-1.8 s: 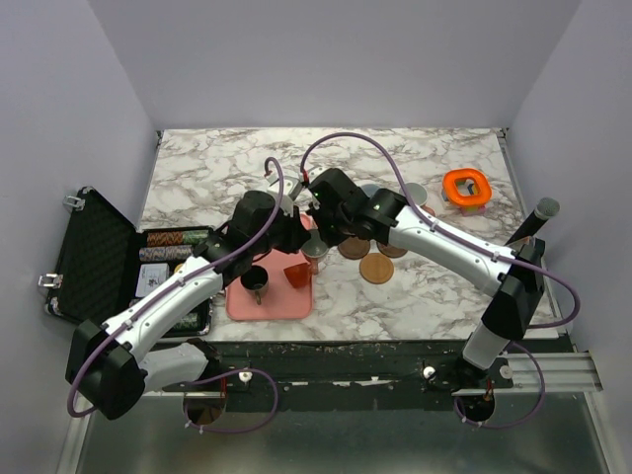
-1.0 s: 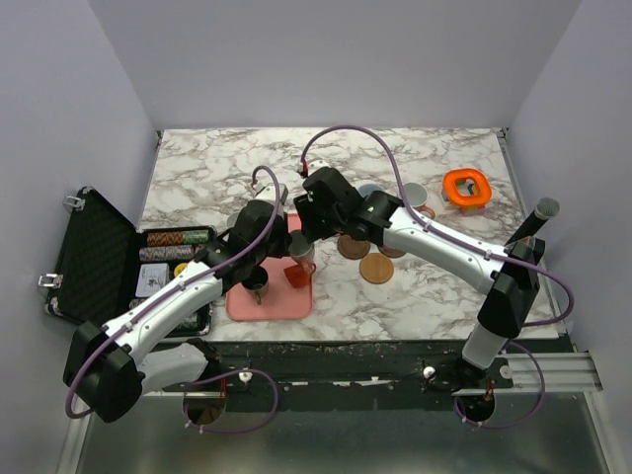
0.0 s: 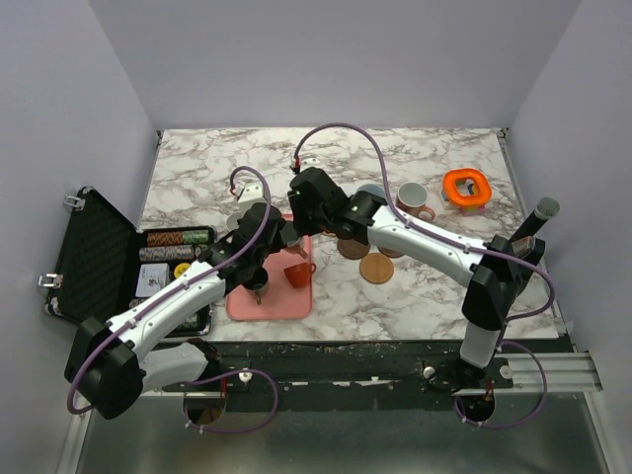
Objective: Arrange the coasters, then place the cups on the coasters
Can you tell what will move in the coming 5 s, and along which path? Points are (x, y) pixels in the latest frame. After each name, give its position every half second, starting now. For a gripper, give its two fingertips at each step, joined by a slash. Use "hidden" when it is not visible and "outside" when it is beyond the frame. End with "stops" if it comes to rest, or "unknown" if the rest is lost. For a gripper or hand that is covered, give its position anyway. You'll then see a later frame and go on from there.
pink mug with white interior: (292, 238) (293, 237) (318, 211) (329, 202) (329, 208) stops
robot's left gripper: (277, 231)/(277, 231) (277, 230)/(280, 230) (252, 224)/(286, 223) (214, 212)/(250, 212) (214, 213)/(250, 214) (213, 214)/(249, 215) (213, 214)/(249, 215) (214, 215)/(250, 215) (216, 215)/(251, 216) (203, 219)/(236, 215) (211, 226)/(233, 221)
robot's right gripper: (295, 225)/(304, 222) (301, 225)/(301, 225) (327, 197)/(327, 197) (336, 190)/(336, 190) (335, 196)/(335, 196) (338, 196)/(338, 196) (339, 197)/(339, 197) (339, 196)/(339, 196) (336, 195)/(342, 191) (330, 191)/(345, 181) (348, 178)/(365, 168)

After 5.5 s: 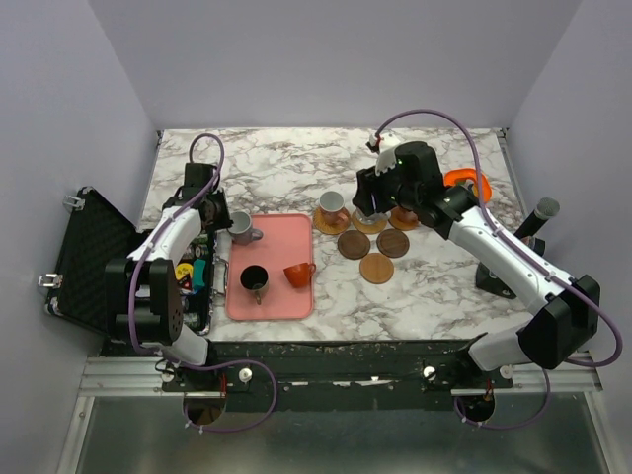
grey mug: (242, 228) (248, 223) (311, 170) (337, 234) (342, 237) (347, 239) (357, 241) (387, 236) (405, 235) (401, 238) (399, 234)
robot's left gripper: (223, 225)/(228, 224) (232, 222)/(232, 222) (294, 163)/(294, 163) (327, 226)/(327, 226) (335, 228)/(335, 228) (336, 230)/(336, 230) (333, 224)/(346, 229) (311, 204)/(341, 216) (276, 184)/(308, 192) stops
robot's right gripper: (353, 201)/(370, 192) (354, 203)/(370, 195) (371, 191)/(389, 186) (357, 217)/(373, 213) (351, 228)/(360, 226) (356, 229)/(356, 229) (366, 231)/(366, 231) (408, 226)/(408, 226) (413, 226)/(413, 226) (409, 229)/(409, 229) (406, 223)/(406, 223)

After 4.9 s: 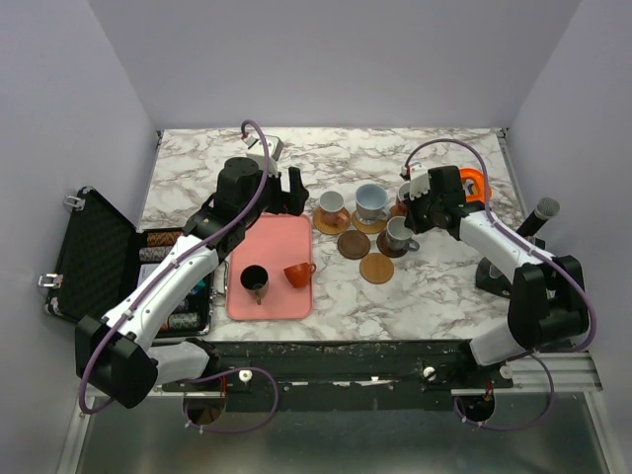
black cup: (255, 280) (255, 280) (255, 280) (255, 280) (255, 280) (255, 280) (255, 280) (255, 280) (258, 247) (278, 211) (311, 209)
robot's left gripper: (275, 185)/(307, 192) (276, 186)/(308, 193) (276, 186)/(308, 193) (276, 186)/(308, 193) (272, 193)/(304, 200) (246, 250)/(278, 248) (232, 281)/(253, 277) (237, 281)/(248, 279) (242, 278)/(242, 278) (267, 203)/(267, 203) (302, 207)/(302, 207)
robot's right gripper: (407, 223)/(407, 223) (405, 221)/(405, 221) (405, 221)/(406, 221) (400, 224)/(411, 218) (409, 207)/(425, 199) (411, 193)/(429, 185) (413, 196)/(431, 189) (414, 198)/(432, 191) (416, 199)/(434, 193) (388, 186)/(401, 184) (331, 202)/(344, 201)

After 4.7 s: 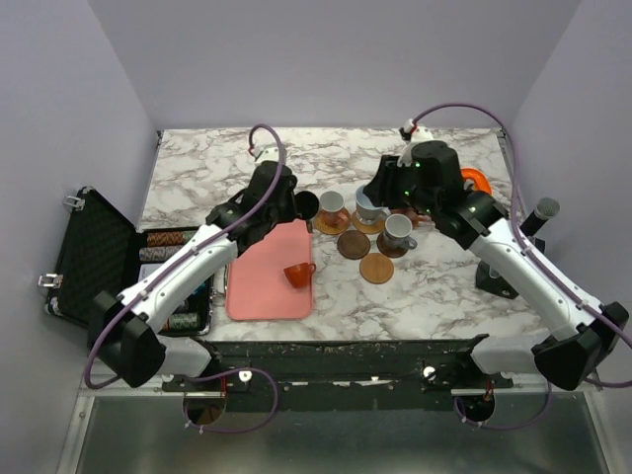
black cup: (306, 206) (312, 211) (312, 213) (321, 210) (367, 193) (366, 227) (362, 232) stops
robot's left gripper: (292, 203)/(292, 203) (302, 210)/(302, 210) (302, 213)/(302, 213) (304, 211)/(309, 210) (278, 193)/(311, 193) (251, 180)/(286, 182) (254, 184)/(289, 187) (257, 185)/(292, 189) stops
robot's right gripper: (365, 189)/(378, 188) (323, 211)/(337, 208) (325, 210)/(327, 209) (332, 205)/(332, 205) (378, 184)/(378, 184) (375, 217)/(375, 217) (371, 229)/(371, 229) (366, 223)/(366, 223) stops

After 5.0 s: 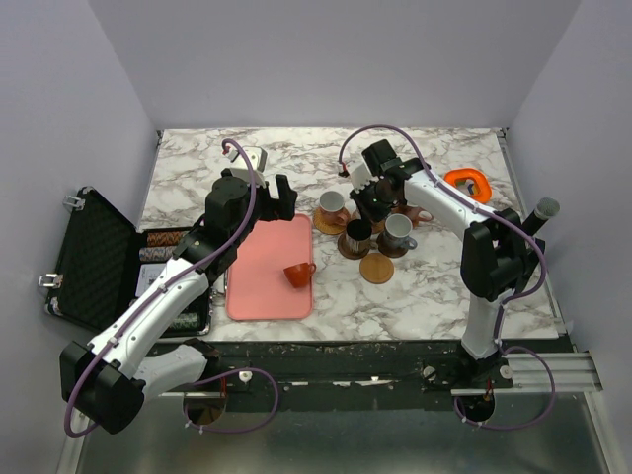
small red-orange cup: (298, 275) (298, 275) (298, 275) (298, 275) (298, 275) (298, 275) (298, 275) (300, 274) (307, 262) (318, 268) (320, 274)
robot's left gripper: (261, 187)/(295, 192) (262, 187)/(296, 193) (263, 188)/(297, 193) (263, 188)/(297, 194) (270, 198)/(302, 204) (290, 256)/(316, 263) (302, 266)/(317, 271) (310, 267)/(310, 267) (319, 254)/(319, 254) (327, 274)/(327, 274) (328, 277)/(328, 277)
robot's right gripper: (365, 225)/(365, 225) (364, 224)/(364, 224) (364, 224)/(364, 224) (360, 224)/(366, 219) (358, 217)/(370, 207) (362, 213)/(373, 202) (363, 221)/(375, 210) (362, 221)/(374, 210) (357, 235)/(367, 223) (340, 266)/(343, 253) (333, 273)/(334, 269)

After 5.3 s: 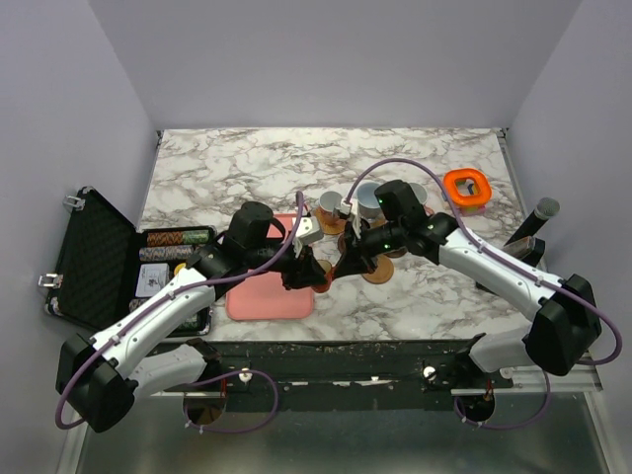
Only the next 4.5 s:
small red-orange cup: (321, 276) (326, 266) (330, 257) (333, 250) (331, 253) (325, 250) (322, 251) (322, 253) (332, 252) (364, 254)
robot's left gripper: (326, 274)/(328, 281) (308, 234)/(329, 254) (307, 242)/(328, 251) (314, 242)/(324, 246) (324, 248)/(324, 248) (317, 243)/(317, 243) (315, 245)/(315, 245) (315, 246)/(315, 246) (313, 244)/(320, 247) (283, 220)/(312, 232)
robot's right gripper: (334, 272)/(334, 272) (350, 262)/(350, 262) (348, 253)/(348, 253) (346, 256)/(346, 256) (346, 258)/(346, 258) (338, 263)/(348, 249) (321, 236)/(332, 226) (327, 250)/(334, 244) (339, 243)/(339, 243) (376, 244)/(376, 244)

